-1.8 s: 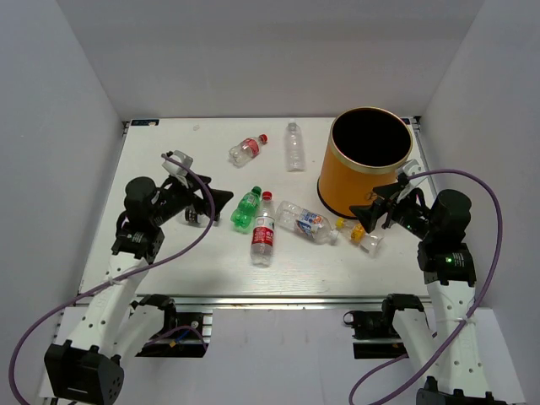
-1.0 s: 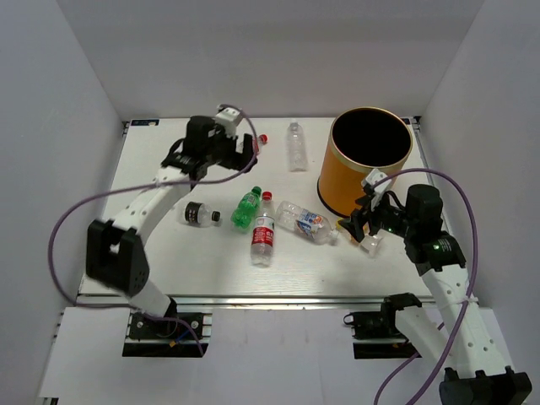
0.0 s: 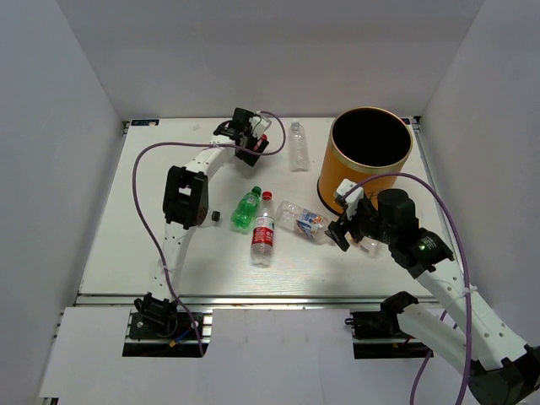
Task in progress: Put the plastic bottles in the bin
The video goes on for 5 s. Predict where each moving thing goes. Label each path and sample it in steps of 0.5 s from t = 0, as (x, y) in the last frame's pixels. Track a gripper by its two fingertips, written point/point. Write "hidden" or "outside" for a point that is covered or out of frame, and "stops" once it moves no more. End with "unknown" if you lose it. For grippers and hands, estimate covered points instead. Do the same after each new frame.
small red-label bottle: (250, 149) (260, 122) (291, 100) (354, 103) hidden hidden hidden hidden hidden hidden hidden
yellow-capped bottle: (360, 235) (360, 235) (360, 235) (360, 235) (360, 235) (360, 235) (355, 232) (356, 232) (360, 203) (360, 149) (359, 133)
robot's left gripper: (234, 149)/(252, 162) (237, 152)/(248, 160) (289, 91)/(301, 103) (348, 117)/(356, 129) (350, 118)/(366, 135) (256, 123)/(285, 134) (233, 189)/(260, 200) (235, 202)/(261, 214) (237, 219)/(261, 233) (246, 234)/(269, 247) (246, 238)/(271, 250)
robot's right gripper: (325, 231)/(341, 208) (331, 222)/(337, 215) (346, 210)/(349, 207) (389, 189)/(389, 189) (357, 207)/(384, 192) (350, 233)/(367, 210) (356, 247)/(371, 225) (362, 252)/(373, 238) (360, 228)/(372, 208) (358, 159)/(380, 145) (359, 146)/(388, 132)

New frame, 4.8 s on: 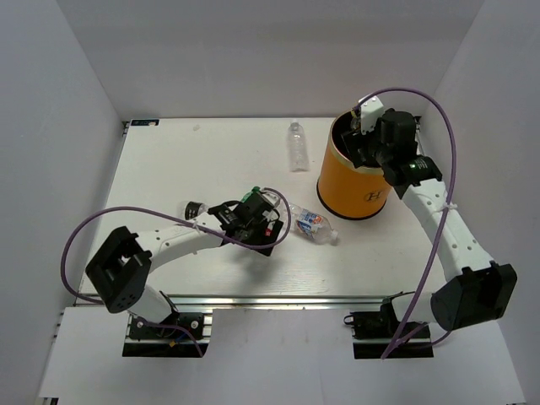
tall red-label bottle: (263, 230) (263, 230) (271, 219) (300, 185) (373, 132) (378, 108) hidden (366, 148) stops
blue-label bottle: (305, 223) (306, 223) (314, 225) (331, 230) (331, 230) (331, 230) (331, 230) (331, 230) (331, 229) (330, 227) (334, 192)
robot's left gripper: (245, 238)/(269, 250) (250, 237)/(275, 248) (265, 248)/(270, 251) (279, 212)/(292, 218) (354, 155)/(366, 165) (369, 120)/(384, 128) (347, 128)/(376, 140) (255, 144)/(290, 155) (231, 197)/(259, 212) (231, 207)/(257, 223) (230, 210)/(256, 226)
robot's right gripper: (354, 148)/(382, 134) (364, 155)/(395, 140) (368, 173)/(390, 161) (353, 210)/(374, 187) (354, 265)/(360, 237) (354, 270)/(360, 243) (351, 259)/(361, 232) (340, 251)/(346, 225) (331, 237)/(337, 212) (330, 235)/(334, 218) (326, 198)/(332, 176)

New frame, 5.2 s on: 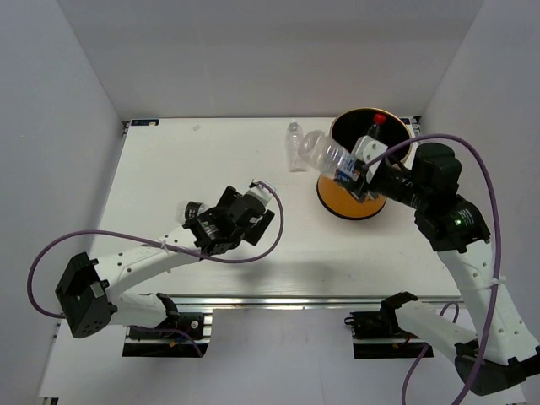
tall red-label bottle: (366, 148) (366, 150) (365, 157) stops
blue-label bottle: (337, 165) (351, 128) hidden hidden hidden hidden hidden hidden hidden hidden hidden
green bottle: hidden (246, 208) (246, 208) (257, 198) (312, 135) (363, 120) (357, 150) (348, 154) hidden (348, 154) (348, 154)
robot's left gripper: (228, 209)/(254, 225) (233, 197)/(257, 212) (236, 197)/(258, 211) (248, 203)/(260, 210) (294, 123)/(310, 130) (355, 124)/(368, 134) (356, 115)/(381, 132) (254, 140)/(287, 151) (182, 206)/(214, 212) (182, 211)/(213, 219) (187, 211)/(217, 221)
robot's right gripper: (334, 178)/(345, 156) (345, 138)/(366, 123) (362, 140)/(394, 121) (367, 180)/(389, 165) (391, 200)/(391, 200) (394, 201)/(394, 201) (379, 205)/(382, 204) (334, 235)/(346, 217) (278, 184)/(289, 166) (268, 140)/(291, 130) (294, 141)/(316, 133)

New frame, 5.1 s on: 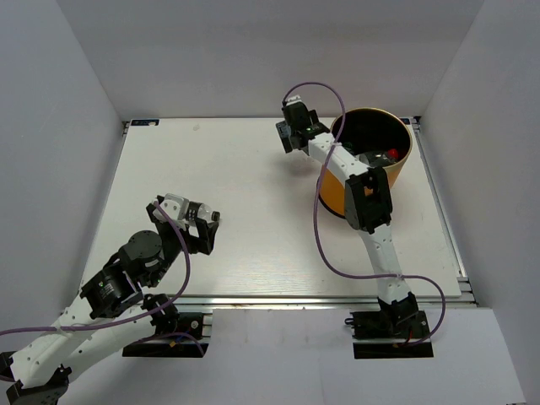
clear white-capped bottle: (296, 147) (296, 147) (296, 147) (284, 127) (309, 107) (355, 111) (363, 135) (365, 144) stops
robot's left gripper: (187, 211)/(217, 221) (188, 212)/(218, 223) (188, 212)/(218, 223) (196, 220)/(226, 227) (201, 232)/(230, 226) (199, 237)/(226, 222) (196, 238)/(221, 222) (197, 227)/(216, 207) (194, 221)/(210, 201) (195, 219)/(207, 203) (194, 220)/(207, 206)
robot's right gripper: (293, 145)/(316, 137) (288, 150)/(309, 143) (293, 157)/(307, 153) (278, 164)/(291, 158) (319, 127)/(337, 117) (355, 137)/(374, 131) (356, 147)/(385, 135) (372, 186)/(406, 166) (349, 239)/(373, 216) (349, 245)/(372, 220) (350, 244)/(373, 220)

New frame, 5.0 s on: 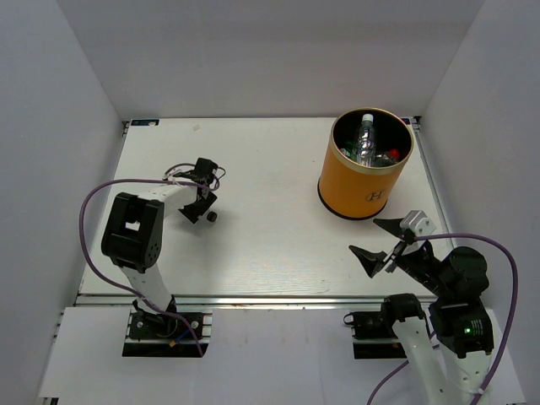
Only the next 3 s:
black-label bottle: (197, 208) (208, 178) (299, 131) (358, 115) (353, 133) (351, 138) (351, 138)
robot's left gripper: (194, 219)/(206, 206) (212, 181)/(226, 175) (305, 130)/(313, 139) (362, 114)/(370, 124) (357, 115)/(377, 128) (316, 115)/(340, 135) (249, 186)/(272, 209)
robot's right gripper: (350, 244)/(373, 220) (381, 213)/(381, 213) (405, 206)/(405, 206) (410, 205)/(410, 205) (407, 206)/(407, 206) (381, 208)/(412, 204) (374, 211)/(404, 205)

